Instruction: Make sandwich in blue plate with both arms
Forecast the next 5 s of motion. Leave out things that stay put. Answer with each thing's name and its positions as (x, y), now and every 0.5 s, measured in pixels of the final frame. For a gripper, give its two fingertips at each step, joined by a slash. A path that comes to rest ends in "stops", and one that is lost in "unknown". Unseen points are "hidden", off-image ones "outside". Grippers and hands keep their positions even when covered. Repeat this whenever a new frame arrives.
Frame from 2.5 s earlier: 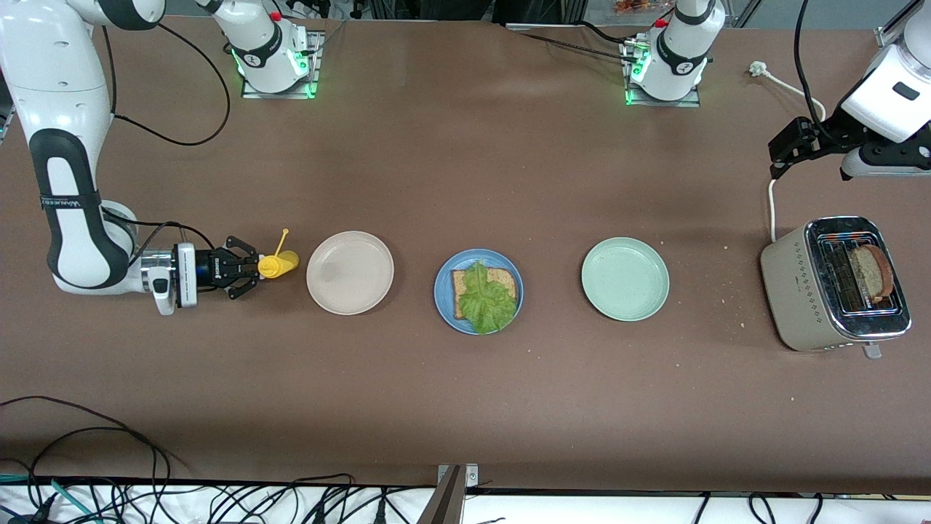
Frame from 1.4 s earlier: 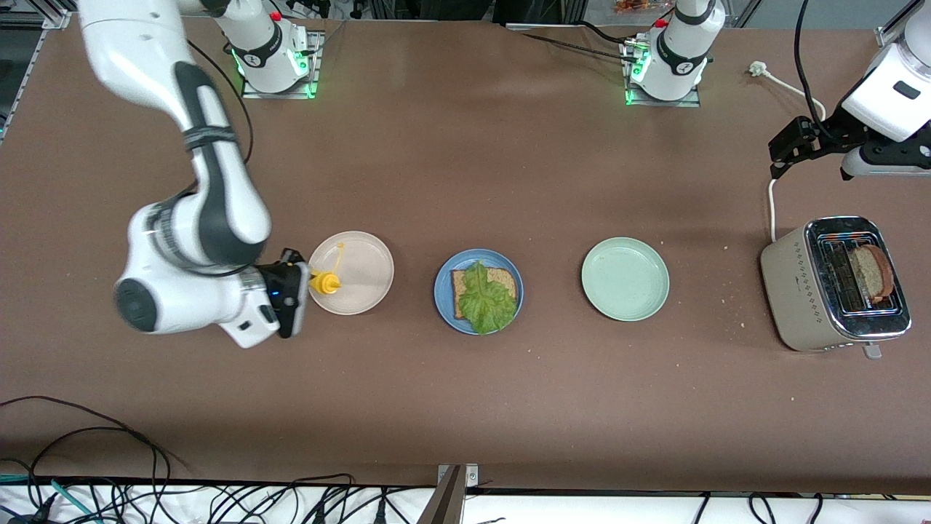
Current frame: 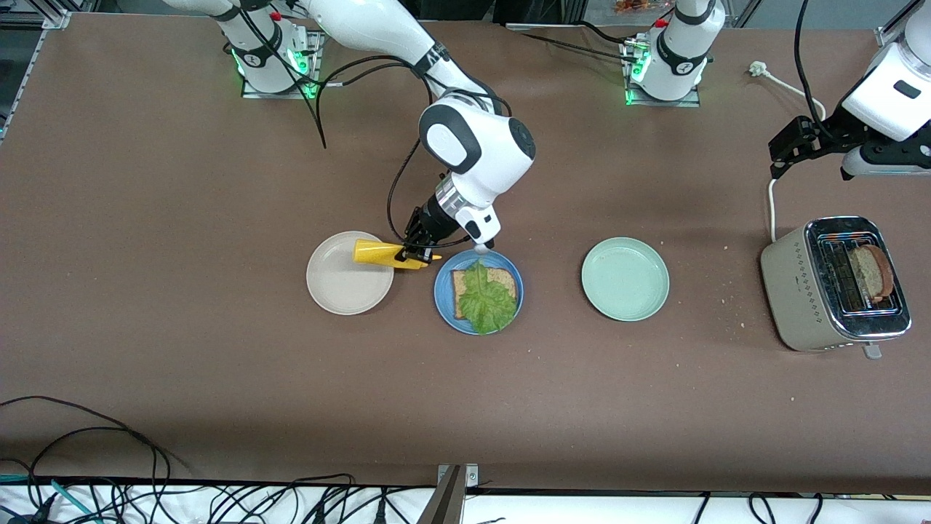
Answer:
yellow mustard bottle: (388, 255) (386, 255) (376, 257) (338, 261) (308, 277) (270, 281) (243, 275) (247, 274) (259, 268) stops
toasted bread slice: (870, 272) (870, 272) (870, 272) (870, 272) (870, 272) (871, 272) (877, 272) (881, 269) (904, 245) (905, 206) (807, 190)
robot's left gripper: (775, 173)/(840, 174) (774, 174)/(839, 176) (789, 226)/(850, 223) (851, 267)/(908, 270) (880, 274)/outside (879, 278)/(925, 278) (892, 279)/(900, 279) (896, 281)/(900, 281) outside outside (841, 189)/(844, 191)
robot's right gripper: (398, 260)/(397, 258) (398, 259)/(398, 258) (386, 265)/(386, 263) (354, 269)/(355, 267) (300, 282)/(300, 280) (259, 283)/(259, 281) (239, 280)/(239, 278) (247, 277)/(247, 275) (260, 271)/(259, 269) (260, 271)/(257, 261) (241, 289)/(232, 252)

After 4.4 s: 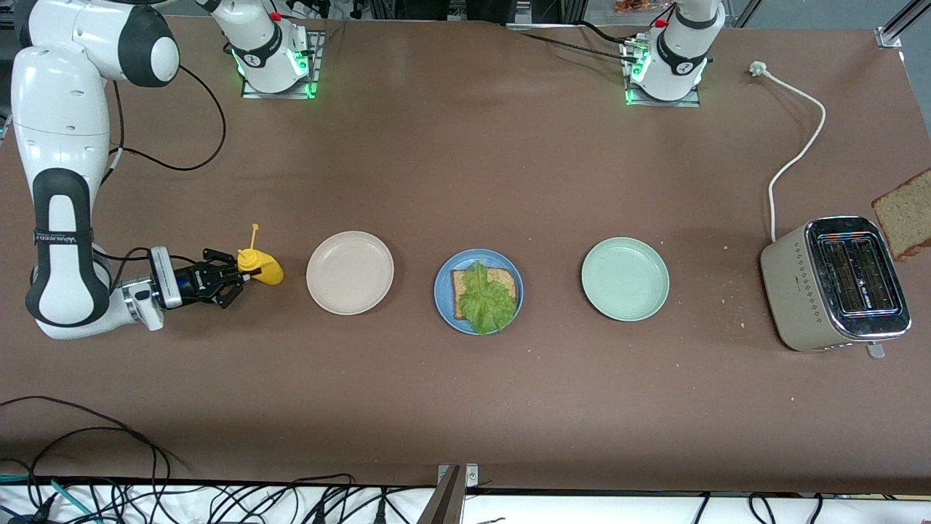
toasted bread slice: (919, 210) (827, 188) (706, 203) (623, 232) (527, 259) (484, 293) stops
robot's left gripper: outside (865, 186)/(867, 187) (731, 210)/(733, 211) (648, 238)/(650, 239) (549, 265)/(551, 266) (504, 298)/(506, 298) (495, 301)/(497, 301) (512, 315)/(532, 315) (584, 330)/(620, 341) (699, 280)/(748, 298) (772, 195)/(834, 214)
robot's right gripper: (260, 269)/(259, 264) (248, 286)/(239, 253) (198, 293)/(191, 250) (152, 279)/(148, 232) (120, 252)/(133, 207) (90, 204)/(129, 175) (94, 177)/(147, 174) (76, 167)/(130, 172) stops

